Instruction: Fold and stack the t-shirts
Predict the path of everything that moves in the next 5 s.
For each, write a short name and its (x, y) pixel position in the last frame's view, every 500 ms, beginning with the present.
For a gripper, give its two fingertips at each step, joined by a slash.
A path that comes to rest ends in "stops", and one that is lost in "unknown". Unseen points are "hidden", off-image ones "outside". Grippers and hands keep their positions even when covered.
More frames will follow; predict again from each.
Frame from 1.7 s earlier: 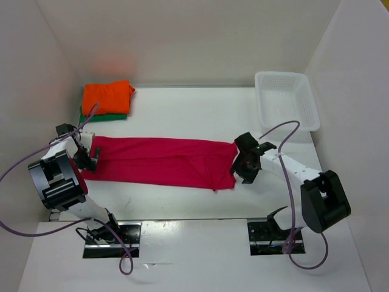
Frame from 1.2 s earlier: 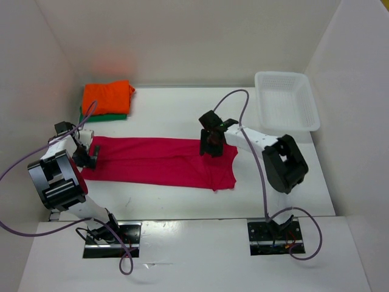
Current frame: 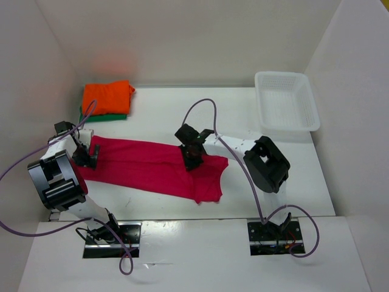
robot's left gripper: (74, 167)/(94, 169) (74, 168)/(94, 169) (74, 167)/(94, 169) (74, 168)/(94, 169) (75, 168)/(94, 170) (74, 169)/(94, 170) (72, 167)/(92, 169) (70, 146)/(90, 151) (95, 144)/(112, 153) (95, 148)/(112, 157) (82, 151)/(101, 157)
robot's right gripper: (187, 170)/(189, 169) (186, 167)/(191, 166) (186, 164)/(193, 163) (187, 167)/(192, 165) (190, 167)/(190, 167) (179, 173)/(179, 173) (170, 176)/(179, 172) (219, 161)/(228, 162) (222, 158)/(222, 158) (223, 146)/(223, 146) (213, 135)/(229, 138)

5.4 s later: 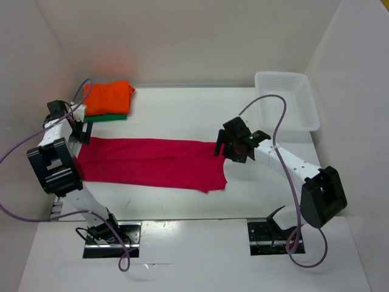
red t-shirt: (151, 163) (151, 163) (149, 158) (148, 148) (157, 142) (157, 142) (157, 142) (157, 142) (157, 142) (157, 145) (174, 153)
robot's left gripper: (68, 140)/(87, 143) (80, 137)/(98, 140) (74, 140)/(92, 144) (68, 164)/(87, 166) (79, 166)/(98, 168) (86, 157)/(105, 159) (85, 157)/(103, 157) (84, 158)/(103, 157) (82, 159)/(100, 159) (82, 160)/(100, 160) (90, 149)/(107, 153)
robot's right gripper: (215, 155)/(232, 160) (213, 184)/(228, 189) (215, 178)/(215, 178) (217, 125)/(217, 125) (217, 96)/(233, 100) (175, 129)/(197, 125) (135, 194)/(150, 185) (121, 194)/(134, 186) (128, 201)/(138, 194) (133, 200)/(133, 200) (181, 208)/(181, 208)

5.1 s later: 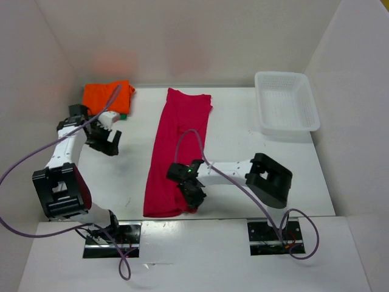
robot's left gripper: (102, 145)/(118, 153) (134, 139)/(133, 161) (163, 197)/(148, 206) (167, 217)/(155, 219) (164, 210)/(147, 210) (159, 212)/(148, 212) (158, 212)/(158, 212) (161, 212)/(149, 213) (163, 215)/(152, 216) (160, 214)/(160, 214) (161, 191)/(161, 191)
robot's right gripper: (193, 209)/(195, 208) (192, 206)/(208, 202) (197, 203)/(213, 204) (197, 202)/(213, 204) (197, 203)/(213, 204) (204, 203)/(205, 203) (207, 195)/(213, 195) (198, 210)/(211, 209) (200, 216)/(211, 216) (202, 215)/(202, 215) (201, 206)/(201, 206)

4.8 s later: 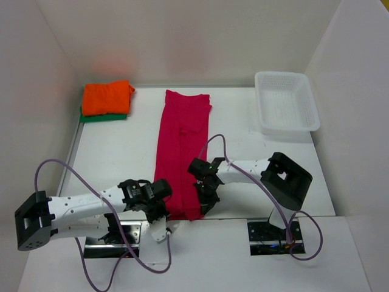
red t-shirt: (182, 155) (182, 140) (182, 135) (183, 133) (184, 131) stops
robot's left gripper: (163, 209)/(163, 209) (158, 170)/(158, 170) (161, 144)/(161, 144) (167, 132)/(167, 132) (167, 129)/(167, 129) (168, 122)/(169, 132) (145, 108)/(153, 124) (122, 124)/(137, 136) (122, 125)/(137, 137) (125, 125)/(139, 138) (159, 159)/(156, 179)
robot's right gripper: (202, 214)/(202, 214) (200, 183)/(200, 183) (203, 151)/(203, 151) (207, 145)/(207, 145) (206, 140)/(206, 140) (204, 130)/(211, 132) (204, 133)/(204, 133) (187, 150)/(187, 150) (187, 136)/(187, 136) (192, 110)/(192, 110) (204, 140)/(218, 139)

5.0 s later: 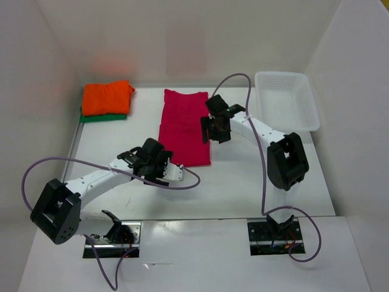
red t-shirt: (185, 129) (185, 129) (185, 129) (185, 129) (184, 137) (185, 155) (187, 164) (189, 160) (189, 158) stops
robot's left gripper: (160, 158)/(157, 178) (163, 156)/(158, 174) (161, 154)/(158, 167) (162, 161)/(162, 161) (162, 172)/(162, 172) (156, 185)/(156, 185) (161, 168)/(161, 168) (165, 141)/(165, 141) (168, 135)/(168, 135) (167, 135)/(167, 135) (153, 128)/(159, 132)
robot's right gripper: (204, 143)/(218, 142) (199, 161)/(212, 163) (200, 164)/(209, 165) (205, 165)/(205, 165) (207, 171)/(207, 171) (206, 193)/(206, 193) (210, 182)/(210, 182) (212, 156)/(212, 156) (212, 148)/(212, 148) (212, 139)/(216, 142) (217, 133)/(217, 133)

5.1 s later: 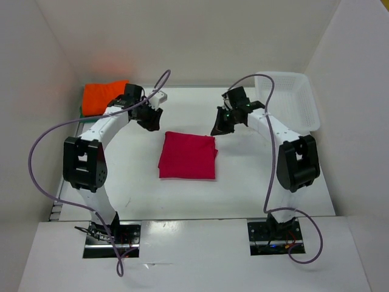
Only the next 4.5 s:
red t-shirt: (188, 156) (188, 156) (187, 152) (187, 152) (189, 153) (196, 156) (182, 145) (155, 120) (126, 100) (112, 98)
robot's left gripper: (155, 125)/(160, 129) (166, 138)/(170, 141) (160, 134)/(166, 139) (157, 144)/(167, 149) (165, 154)/(173, 156) (178, 162)/(179, 162) (172, 154)/(172, 154) (137, 119)/(137, 119) (113, 90)/(113, 90) (88, 92)/(88, 92)
robot's right gripper: (211, 134)/(211, 134) (212, 145)/(212, 145) (215, 138)/(215, 138) (214, 132)/(216, 133) (213, 143)/(215, 143) (214, 139)/(216, 139) (218, 137)/(220, 138) (221, 135)/(223, 136) (223, 137)/(225, 138) (224, 139)/(226, 140)

